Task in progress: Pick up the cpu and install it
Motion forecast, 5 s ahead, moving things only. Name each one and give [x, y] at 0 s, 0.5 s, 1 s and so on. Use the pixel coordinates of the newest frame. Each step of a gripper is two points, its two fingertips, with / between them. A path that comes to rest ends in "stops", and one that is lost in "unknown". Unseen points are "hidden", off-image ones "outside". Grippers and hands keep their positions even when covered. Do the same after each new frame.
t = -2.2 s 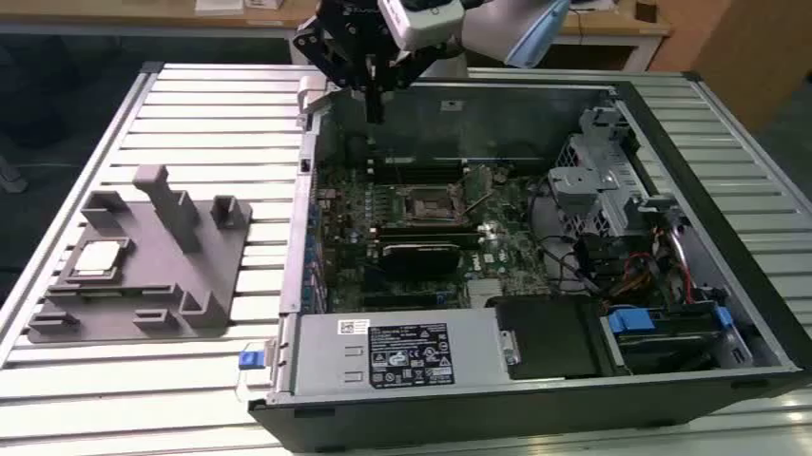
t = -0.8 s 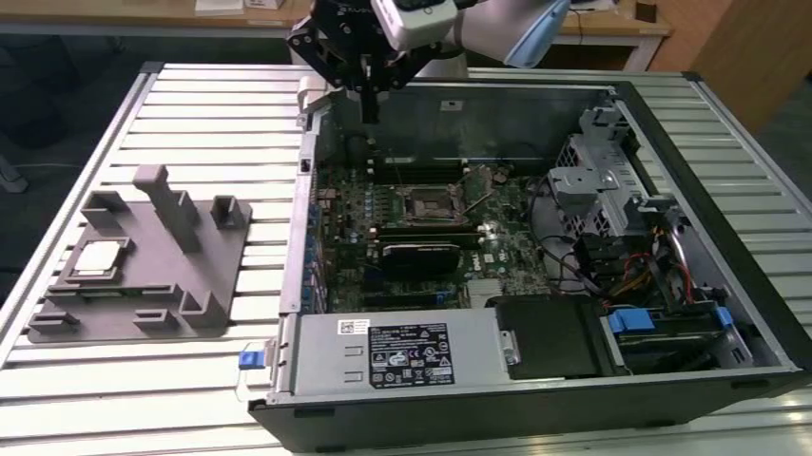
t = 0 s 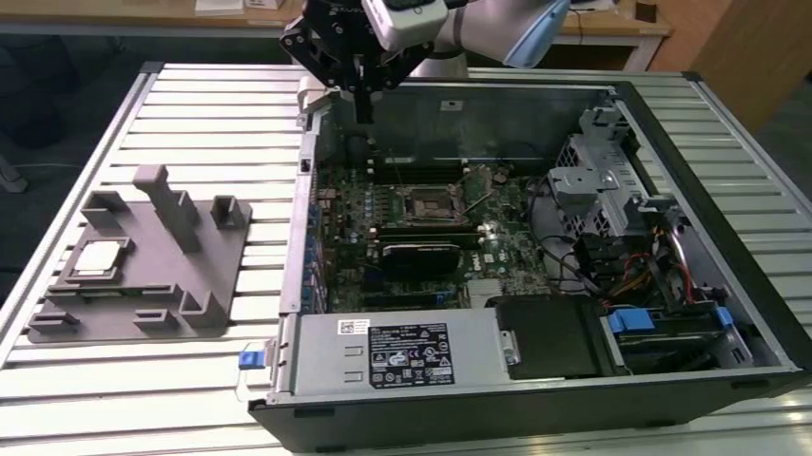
gripper: [364, 119]/[364, 119] [360, 119]/[359, 119] [355, 119]/[354, 119] [350, 119]/[350, 119] [345, 119]/[345, 119] [340, 119]/[339, 119] [333, 119]/[333, 119] [326, 119]/[325, 119] [319, 119]/[318, 119] [310, 119]/[310, 119] [301, 119]/[301, 119]

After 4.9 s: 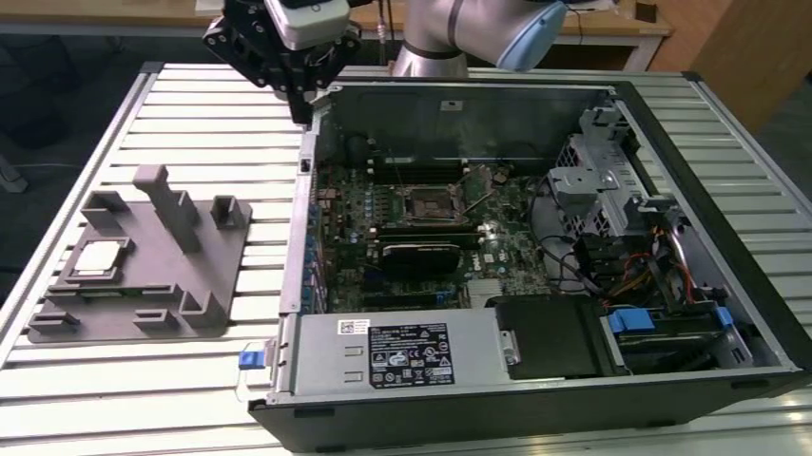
gripper: [303, 119]/[303, 119] [294, 119]/[293, 119] [284, 118]/[283, 118] [274, 118]/[274, 118] [264, 118]/[263, 118] [250, 119]/[250, 118] [236, 119]/[235, 119] [219, 119]/[219, 119] [202, 119]/[202, 119] [187, 119]/[186, 119] [172, 119]/[171, 119]

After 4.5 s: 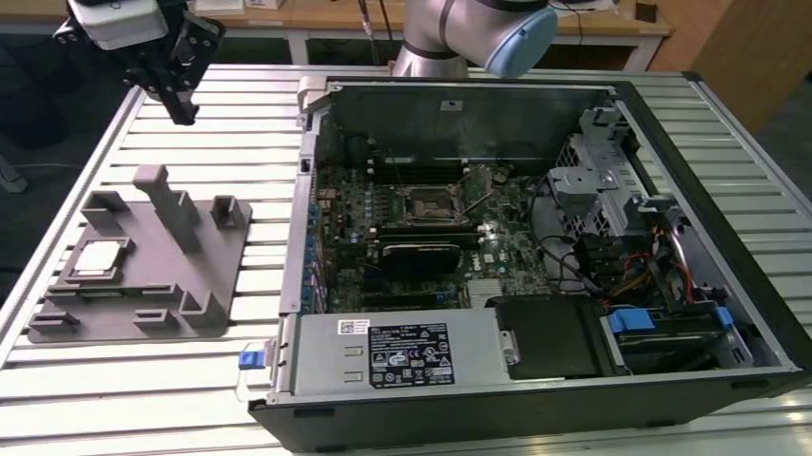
gripper: [187, 119]/[186, 119] [172, 119]/[171, 119] [159, 120]/[159, 120] [148, 122]/[148, 122] [140, 124]/[140, 124] [135, 126]/[135, 126] [130, 130]/[130, 130] [124, 133]/[124, 133] [118, 137]/[117, 137] [113, 140]/[112, 140] [110, 144]/[109, 144]

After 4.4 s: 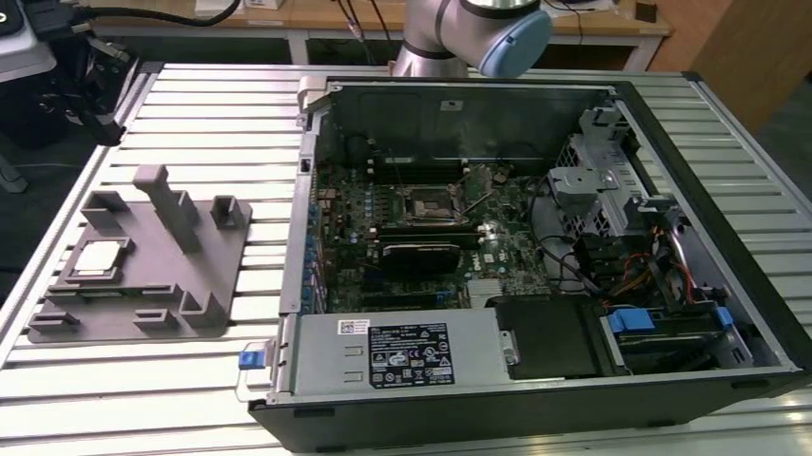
gripper: [114, 140]/[113, 140] [111, 143]/[110, 143] [108, 146]/[107, 146] [106, 149]/[105, 149] [103, 151]/[103, 151] [101, 154]/[101, 154] [100, 158]/[99, 158] [97, 163]/[97, 163] [94, 168]/[93, 168] [90, 173]/[89, 173] [86, 177]/[86, 177]

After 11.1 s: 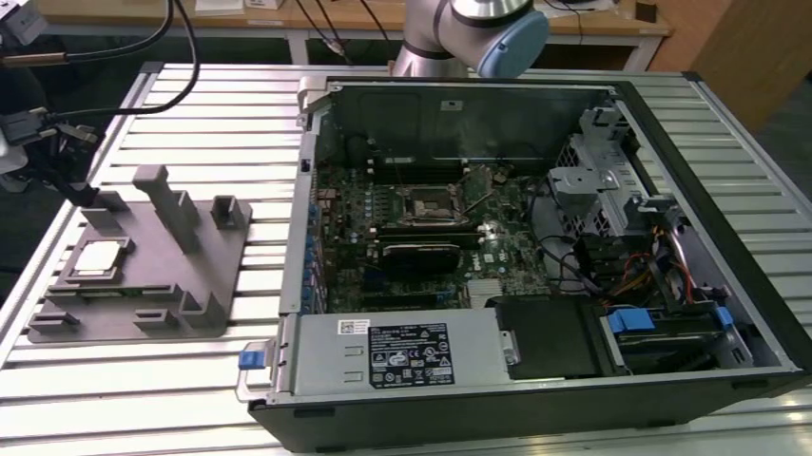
gripper: [88, 199]/[88, 199] [89, 202]/[89, 202] [89, 205]/[88, 205] [89, 208]/[88, 208] [88, 212]/[87, 212] [87, 215]/[87, 215] [86, 218]/[86, 218] [84, 221]/[84, 221] [83, 225]/[82, 225] [84, 229]/[83, 229] [85, 233]/[84, 233]

